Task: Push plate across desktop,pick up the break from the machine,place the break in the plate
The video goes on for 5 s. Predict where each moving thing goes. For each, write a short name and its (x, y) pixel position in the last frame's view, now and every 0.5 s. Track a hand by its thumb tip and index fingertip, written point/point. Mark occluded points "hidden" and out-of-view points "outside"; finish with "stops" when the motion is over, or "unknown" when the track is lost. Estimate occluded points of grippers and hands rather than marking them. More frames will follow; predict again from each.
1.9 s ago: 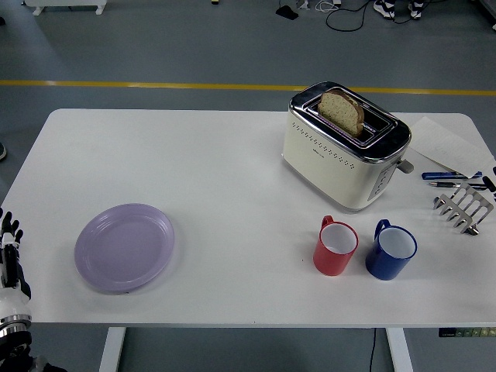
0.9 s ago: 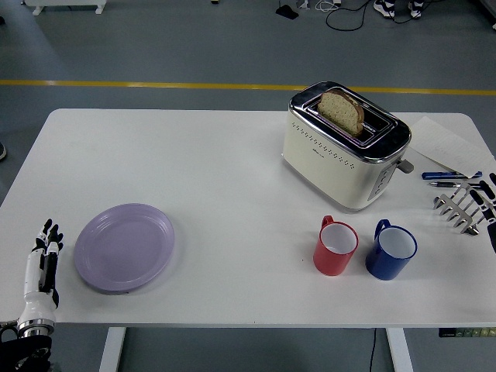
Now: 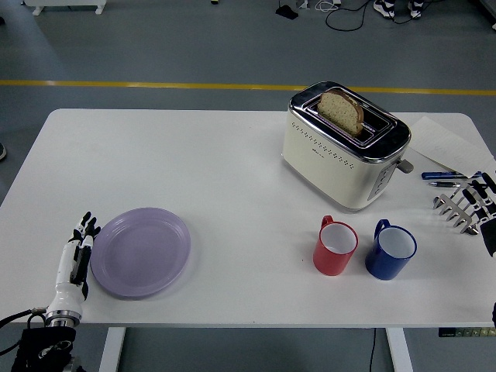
purple plate: (140, 253) (154, 256) (170, 258) (183, 262) (197, 267) (203, 269) (212, 273) stops
left robot hand: (76, 230)/(89, 212) (91, 228)/(106, 210) (105, 229)/(121, 211) (115, 229)/(132, 211) (128, 226)/(145, 208) (139, 223)/(157, 206) (152, 221)/(171, 205) (148, 213)/(167, 197) (102, 199)/(124, 182) (91, 227)/(116, 219) (94, 252)/(119, 245)
right robot hand: outside outside outside outside outside outside outside outside outside (461, 77)/(467, 61) (394, 74)/(408, 46)

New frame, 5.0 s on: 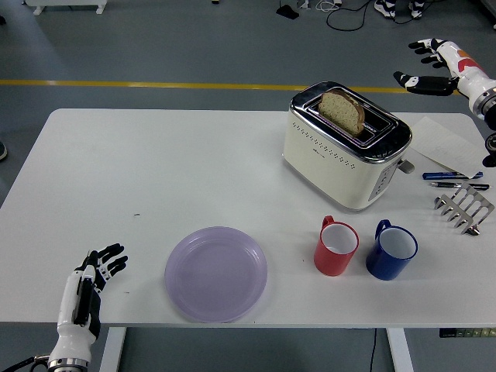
slice of bread: (339, 122) (339, 122) (338, 123) (335, 126) (337, 123) (342, 115) (360, 57) (308, 97) (268, 193) (239, 248) (223, 260)
left robot hand: (94, 252)/(119, 245) (88, 257)/(115, 250) (84, 259)/(110, 251) (81, 256)/(106, 246) (80, 253)/(102, 239) (79, 250)/(101, 236) (72, 243)/(93, 229) (56, 229)/(77, 214) (35, 221)/(55, 205) (32, 222)/(52, 207) (33, 225)/(51, 210)
right robot hand: (394, 74)/(408, 46) (348, 88)/(361, 61) (323, 104)/(335, 80) (326, 116)/(336, 95) (332, 106)/(338, 91) (344, 95)/(345, 82) (370, 28)/(372, 14) (326, 63)/(328, 49) (280, 160)/(281, 146) (246, 216)/(246, 202) (227, 230)/(227, 217)

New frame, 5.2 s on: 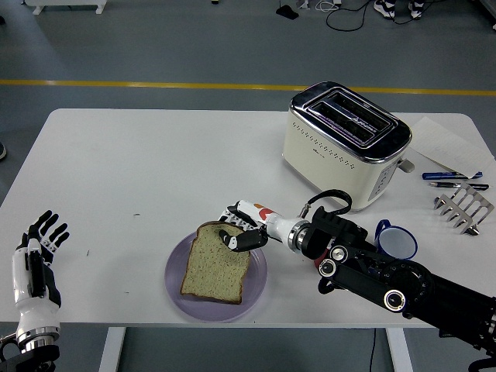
slice of bread: (217, 263) (220, 268) (221, 270) (221, 275) stops
left robot hand: (33, 226)/(51, 211) (33, 225)/(51, 209) (31, 223)/(49, 207) (25, 214)/(44, 197) (25, 189)/(46, 174) (39, 164)/(66, 152) (48, 163)/(77, 153) (53, 180)/(80, 170) stops
right robot hand: (221, 232)/(220, 220) (219, 239)/(216, 223) (217, 224)/(214, 199) (240, 164)/(237, 134) (345, 115)/(333, 84) (461, 147)/(444, 106) (486, 167)/(469, 133) (489, 173)/(470, 142) (493, 176)/(474, 147) stops

